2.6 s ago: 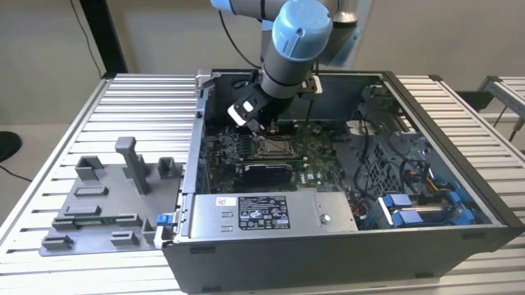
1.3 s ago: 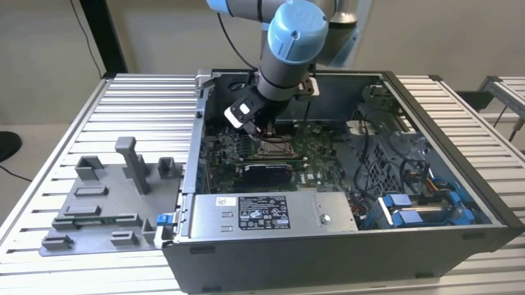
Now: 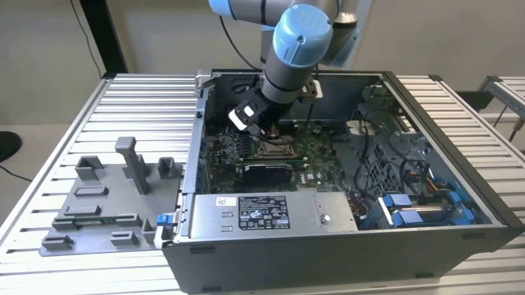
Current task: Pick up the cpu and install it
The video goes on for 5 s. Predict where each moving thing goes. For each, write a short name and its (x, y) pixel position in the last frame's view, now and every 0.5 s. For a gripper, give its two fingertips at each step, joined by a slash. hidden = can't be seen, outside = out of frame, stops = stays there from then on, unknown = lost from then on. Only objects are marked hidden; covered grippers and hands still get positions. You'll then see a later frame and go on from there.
gripper: (260, 131)/(260, 131) (261, 131)/(261, 131) (263, 132)/(263, 132) (264, 132)/(264, 132) (265, 132)/(265, 132) (266, 132)/(266, 132) (268, 133)/(268, 133) stops

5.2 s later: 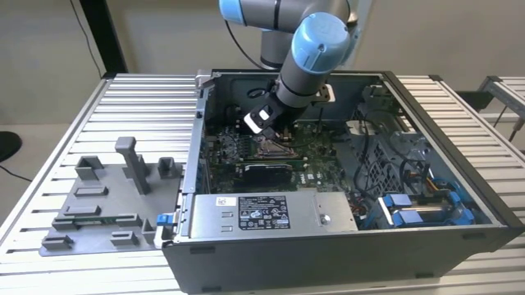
gripper: (271, 133)/(271, 133) (271, 133)/(271, 133) (271, 133)/(271, 133) (271, 133)/(271, 133) (271, 132)/(271, 132) (269, 127)/(269, 127) (261, 126)/(261, 126) stops

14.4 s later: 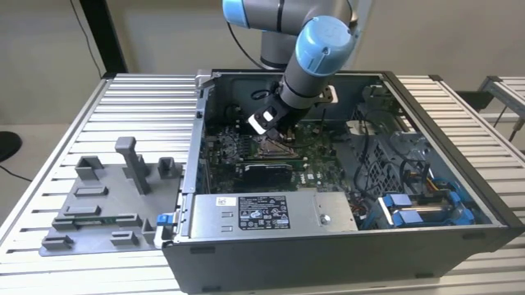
gripper: (274, 134)/(274, 134) (272, 130)/(272, 130) (264, 127)/(264, 127) (255, 124)/(255, 124) (254, 125)/(254, 125) (254, 128)/(254, 128) (255, 131)/(255, 131) (256, 132)/(256, 132) (258, 133)/(258, 133) stops

